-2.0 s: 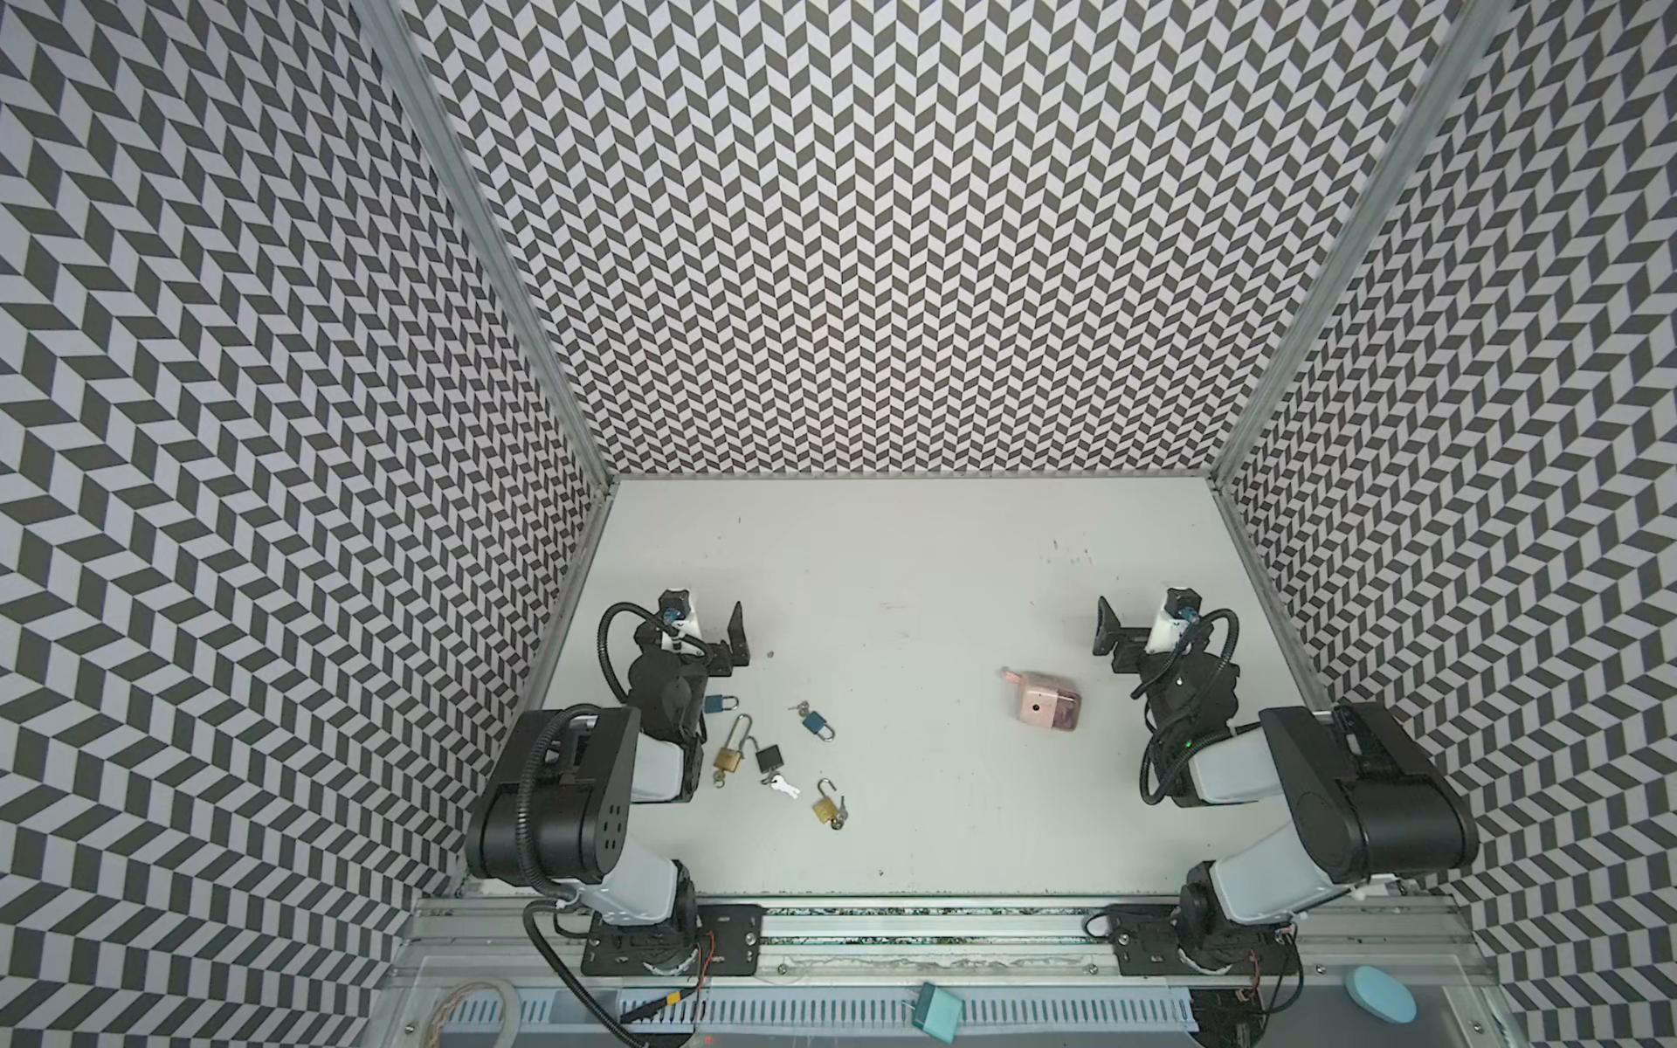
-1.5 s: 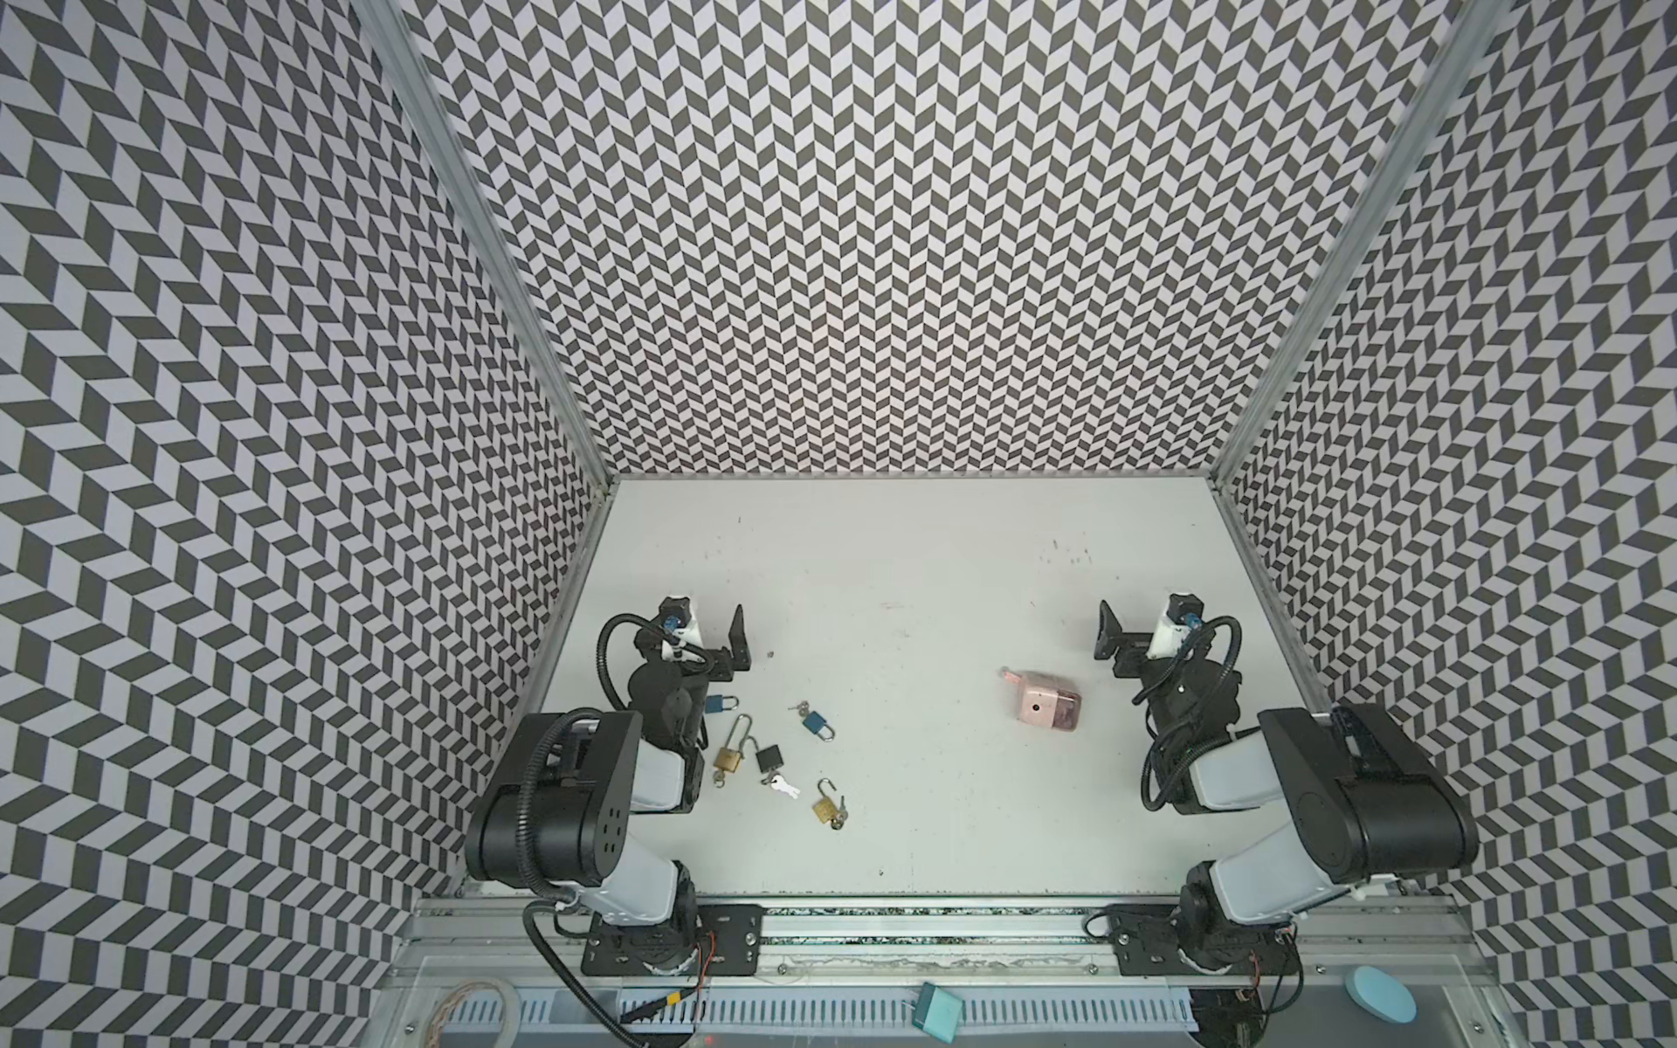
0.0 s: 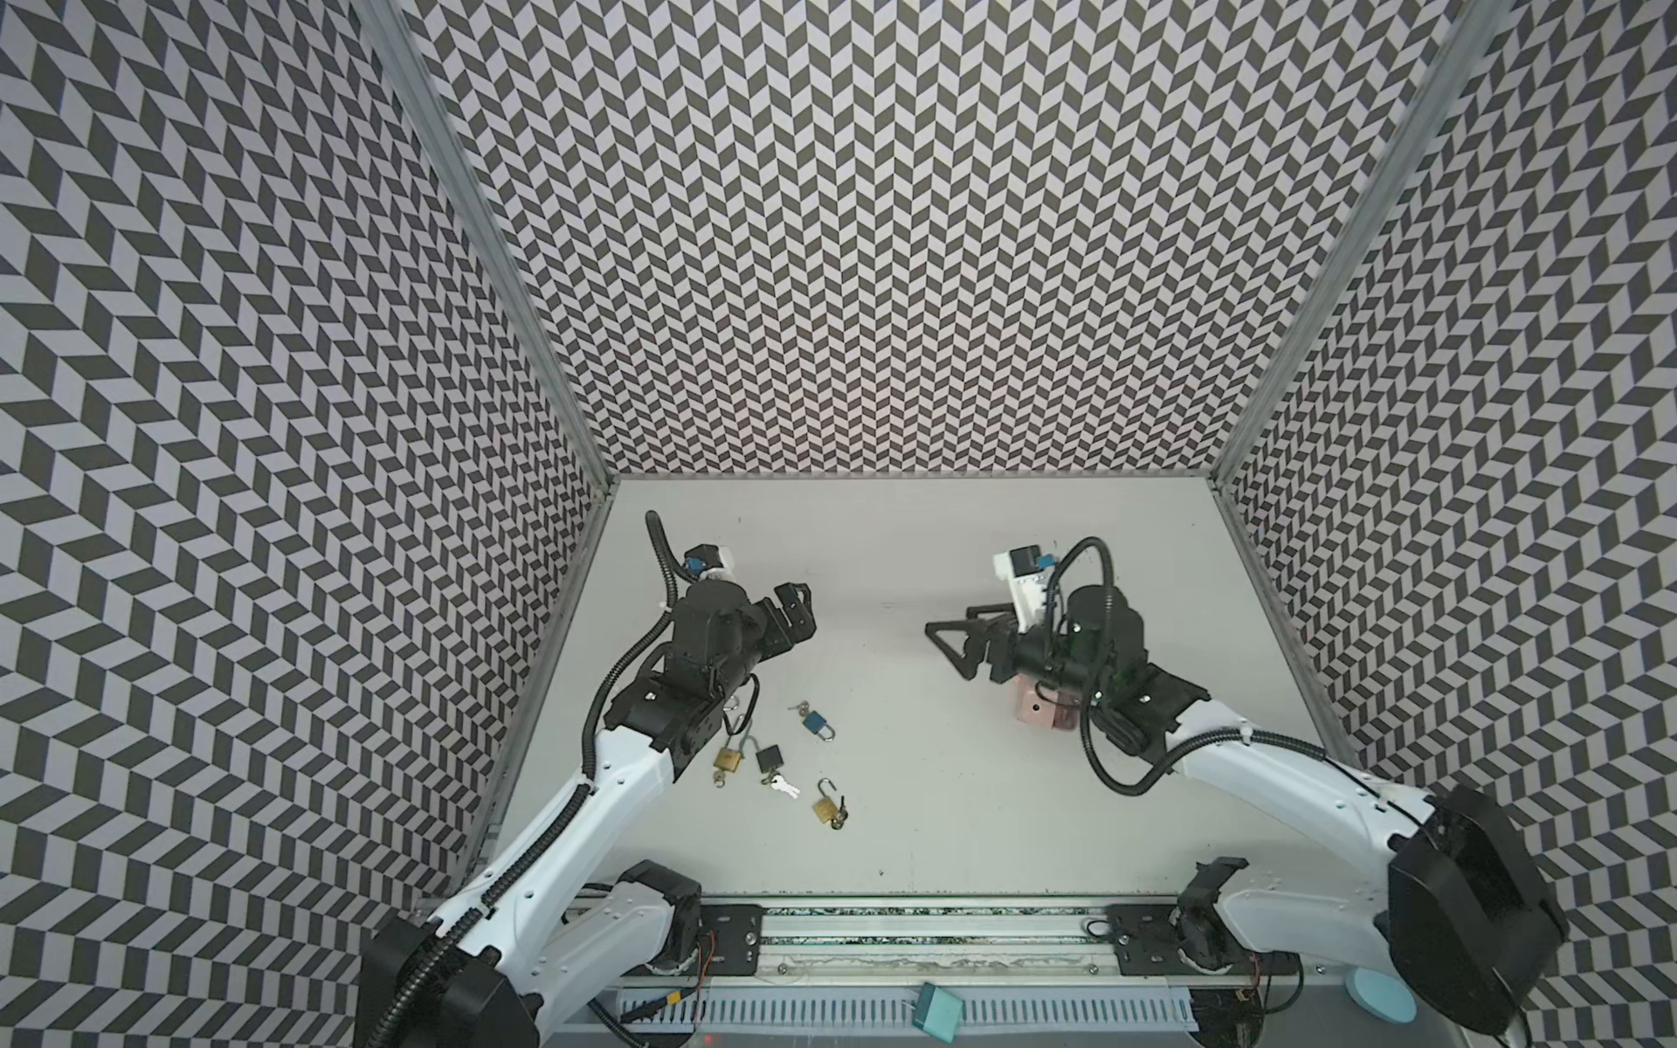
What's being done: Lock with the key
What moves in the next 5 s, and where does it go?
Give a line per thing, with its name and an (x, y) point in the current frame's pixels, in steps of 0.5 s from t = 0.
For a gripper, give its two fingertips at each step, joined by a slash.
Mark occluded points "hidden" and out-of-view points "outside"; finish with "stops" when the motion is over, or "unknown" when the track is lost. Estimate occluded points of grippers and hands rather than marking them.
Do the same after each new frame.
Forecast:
blue padlock: (818, 723) (818, 723) hidden hidden hidden hidden hidden hidden (930, 760) stops
left gripper: (804, 584)/(781, 587) (721, 608)/(689, 603) (710, 613)/(679, 610) (713, 616)/(681, 613) (775, 628)/(742, 624) (837, 640)/(803, 635) (859, 650)/(825, 647) (841, 652)/(807, 650) (862, 673)/(836, 665) (849, 660)/(815, 652) (828, 656)/(794, 649)
right gripper: (925, 629)/(967, 608) (823, 736)/(854, 707) (804, 731)/(828, 707) (797, 728)/(812, 715) (856, 747)/(870, 736) (916, 766)/(927, 756) (930, 770)/(940, 762) (897, 785)/(924, 760) (914, 715)/(949, 686) (954, 762)/(959, 702) (948, 767)/(951, 715)

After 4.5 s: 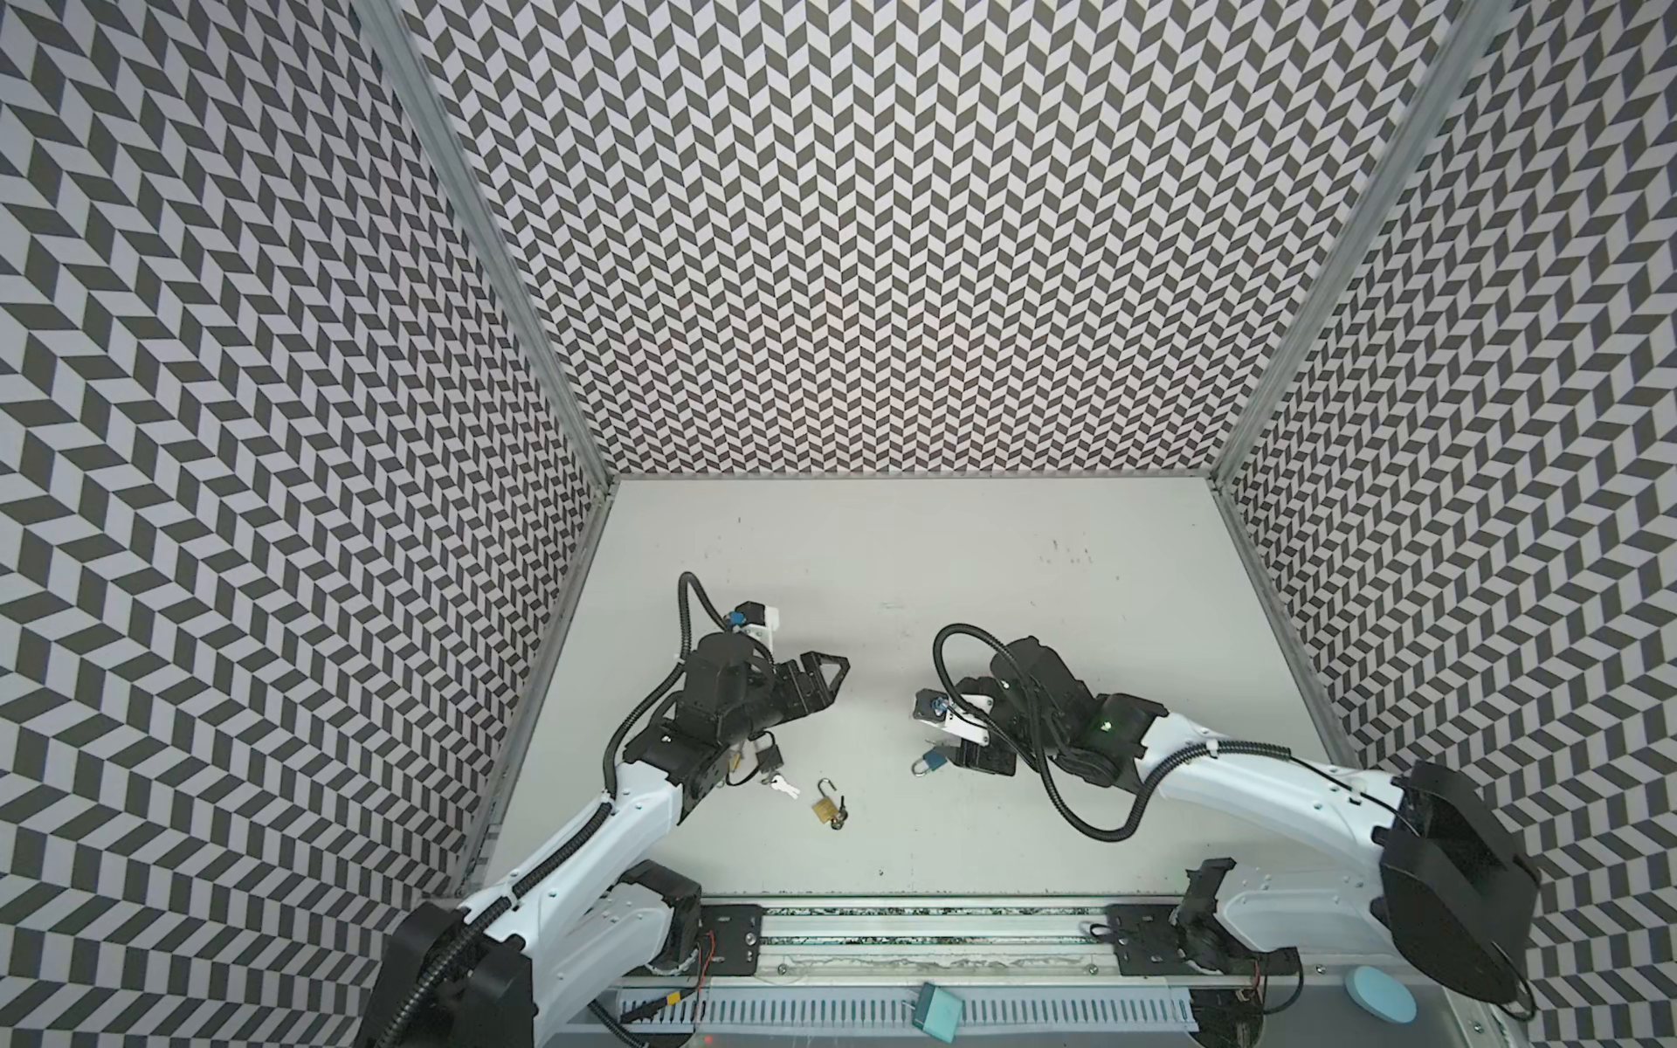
left gripper: (849, 660)/(815, 652) (828, 656)/(794, 649) (807, 652)/(773, 646) (795, 651)/(760, 645) (806, 661)/(773, 656) (856, 705)/(838, 698) (895, 743)/(890, 735) (907, 755)/(905, 747) (914, 751)/(911, 744) (920, 746)/(918, 741) (919, 724)/(917, 719)
right gripper: (954, 762)/(959, 702) (948, 767)/(951, 715) (942, 773)/(943, 728) (937, 775)/(937, 741) (934, 770)/(934, 750) (929, 755)/(929, 741) (925, 744)/(925, 734) (925, 741)/(925, 731) (925, 741)/(925, 731) (925, 741)/(925, 731) (925, 741)/(925, 700)

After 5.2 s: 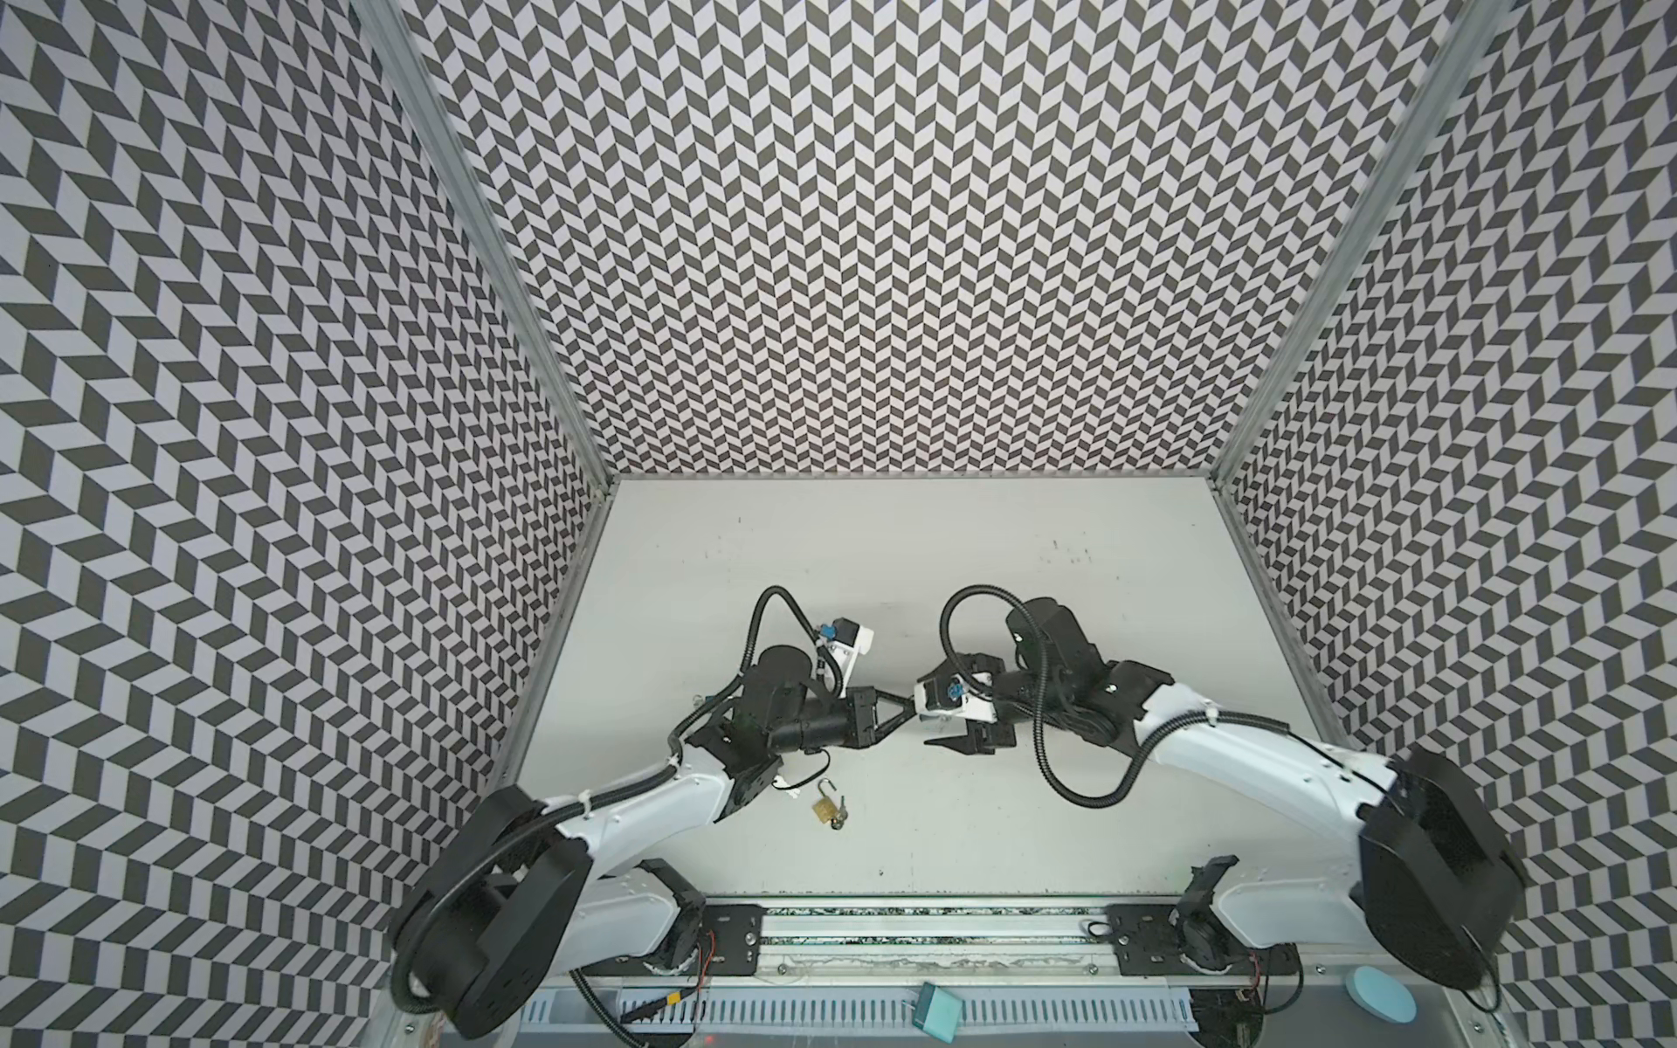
blue padlock: hidden (907, 597) (926, 568) (945, 588) (954, 600) (956, 605) (956, 608) stops
small keys on ring: hidden (928, 603) (951, 569) (973, 592) (983, 603) (985, 616) (985, 616) hidden hidden hidden hidden
left gripper: (917, 710)/(914, 705) (904, 620)/(901, 613) (918, 573)/(915, 565) (935, 591)/(932, 581) (941, 600)/(938, 589) (941, 603)/(938, 595) (942, 606)/(940, 598) (937, 607)/(935, 593) (932, 593)/(924, 567) (942, 599)/(933, 573) (949, 607)/(939, 582)
right gripper: (925, 741)/(925, 679) (947, 654)/(984, 596) (970, 628)/(1002, 564) (969, 620)/(983, 548) (946, 634)/(954, 587) (954, 631)/(954, 585) (951, 620)/(953, 596) stops

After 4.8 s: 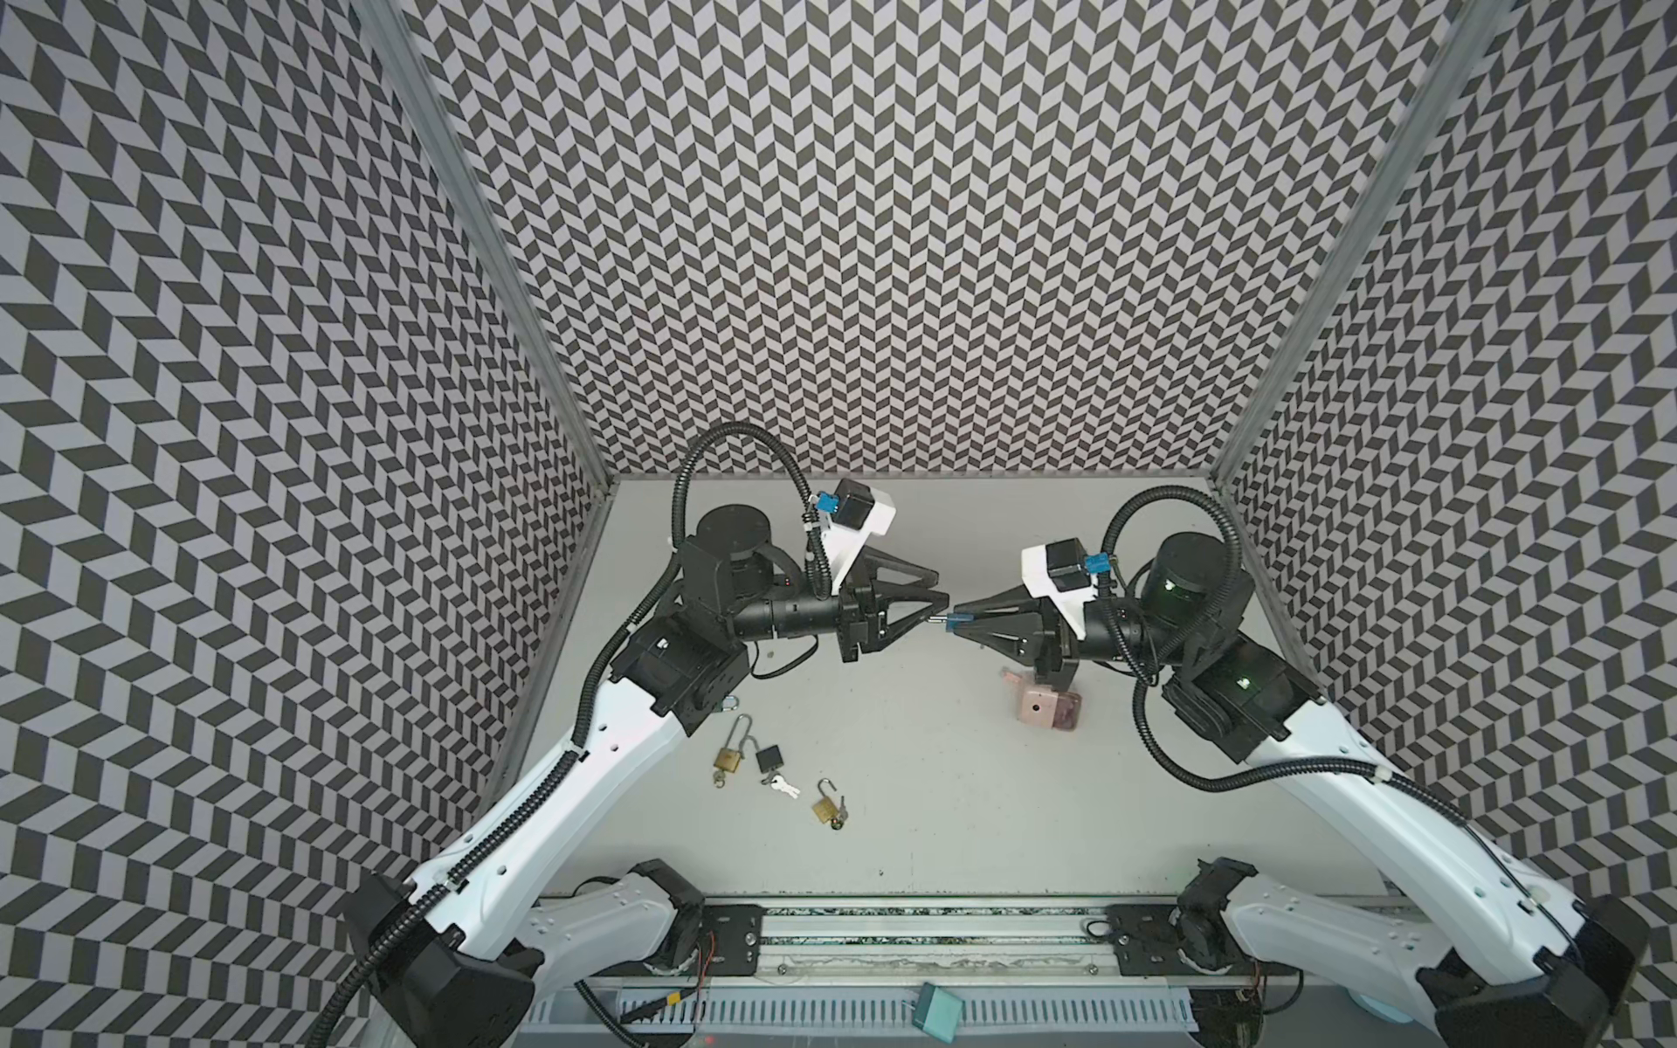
left gripper: (949, 603)/(938, 576) (949, 614)/(940, 589) (945, 616)/(942, 603) (943, 621)/(940, 602) (943, 621)/(941, 610) (943, 624)/(935, 600) (943, 624)/(943, 616) (956, 634)/(956, 626) (949, 629)/(949, 621) (936, 617)/(936, 609) (935, 618)/(935, 610)
right gripper: (949, 629)/(951, 610) (955, 624)/(958, 606) (956, 624)/(959, 605) (953, 627)/(955, 609) (951, 629)/(954, 610) (954, 629)/(956, 610) (954, 629)/(956, 610) (959, 637)/(962, 618) (954, 632)/(957, 613) (978, 624)/(981, 581) (973, 619)/(973, 586)

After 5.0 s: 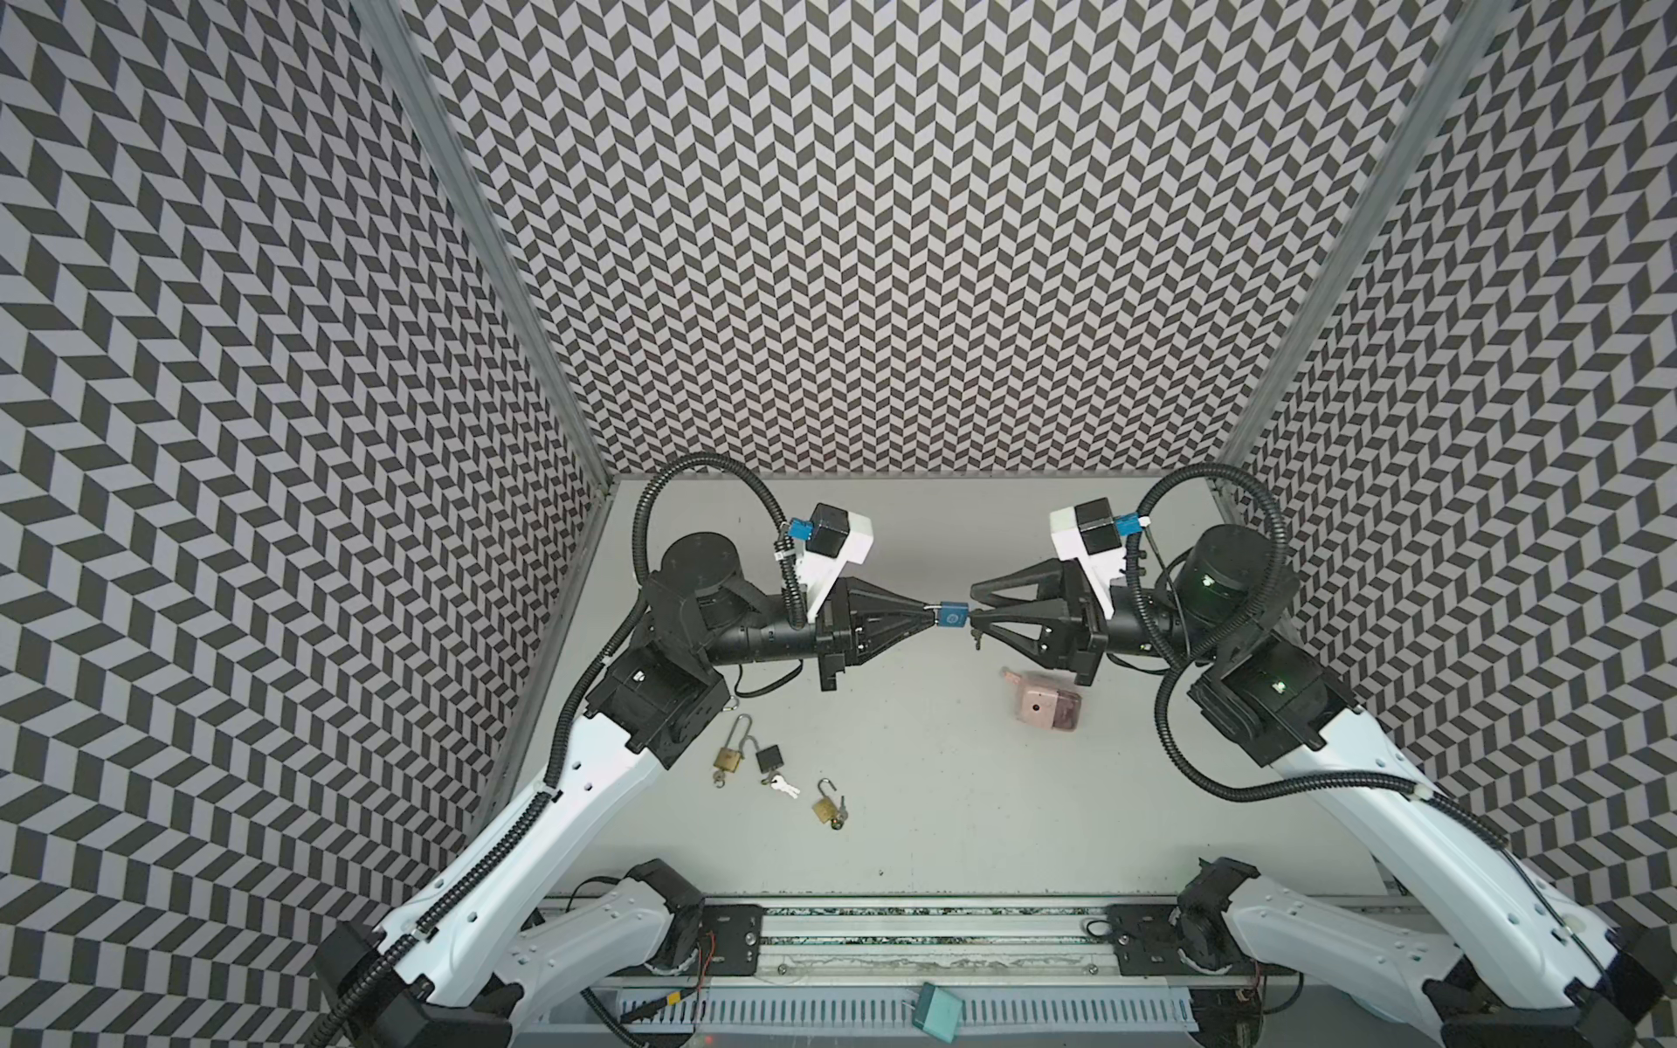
blue padlock: (946, 616) (944, 614) (936, 609) (910, 594) (884, 579) (870, 575) (862, 577) (865, 582) (869, 582) (881, 586) (909, 602)
small keys on ring: (977, 629) (976, 627) (973, 632) (967, 656) (961, 679) (957, 695) (960, 707) (978, 709) (972, 714) stops
pink pencil sharpener: (1045, 700) (1045, 700) (1045, 700) hidden hidden hidden hidden hidden hidden hidden (1087, 697)
left gripper: (935, 618)/(935, 610) (934, 617)/(934, 609) (926, 612)/(926, 604) (902, 598)/(901, 590) (878, 584)/(876, 576) (866, 580)/(863, 572) (859, 582)/(857, 574) (862, 584)/(859, 576) (865, 584)/(862, 576) (876, 590)/(873, 582) (904, 607)/(902, 600)
right gripper: (972, 618)/(972, 587) (971, 614)/(971, 596) (968, 618)/(968, 610) (963, 645)/(964, 638) (958, 672)/(960, 667) (958, 689)/(960, 683) (965, 699)/(968, 691) (983, 688)/(992, 680) (972, 677)/(989, 667) (961, 649)/(990, 629) (948, 586)/(991, 532)

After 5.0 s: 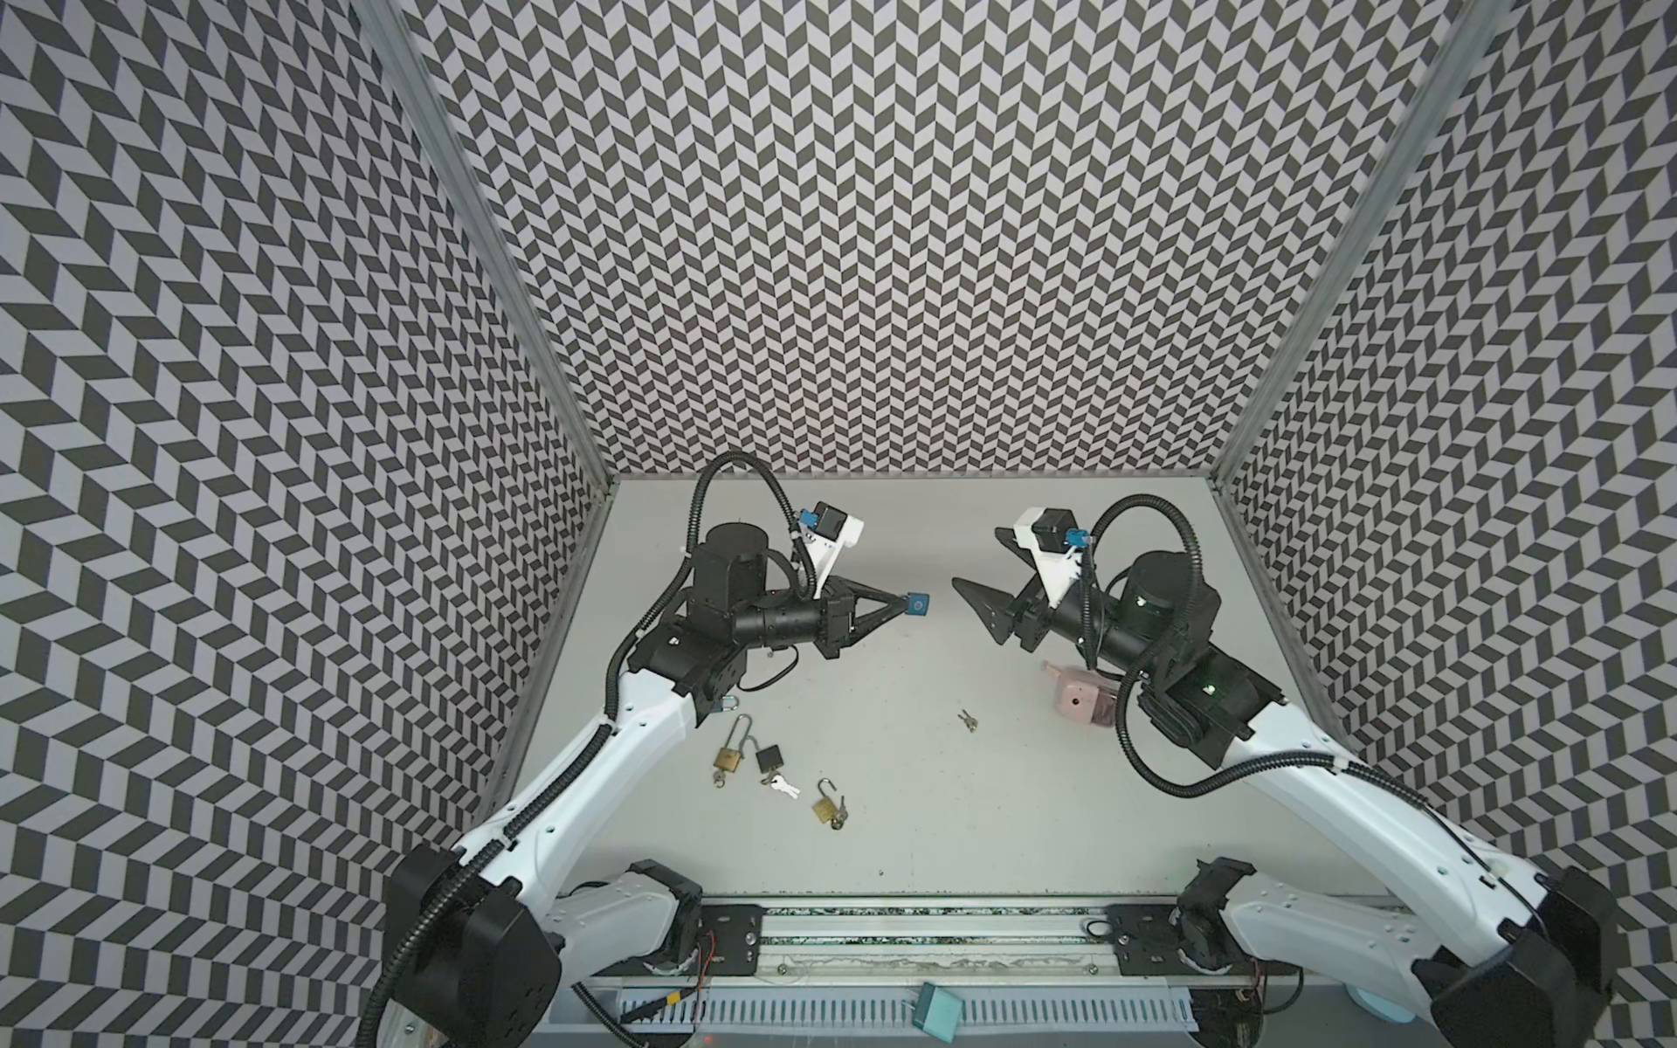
left gripper: (904, 608)/(901, 600) (907, 603)/(904, 595) (912, 605)/(909, 597) (912, 607)/(909, 599) (906, 587)/(873, 572) (892, 582)/(847, 562) (877, 595)/(844, 577) (862, 608)/(842, 592) (859, 610)/(841, 595) (833, 604)/(810, 591) (818, 600)/(791, 589)
right gripper: (951, 582)/(996, 529) (907, 645)/(925, 569) (912, 621)/(922, 574) (914, 615)/(919, 589) (924, 618)/(930, 601) (934, 627)/(943, 613) (941, 637)/(950, 625) (947, 648)/(958, 637) (943, 652)/(956, 639) stops

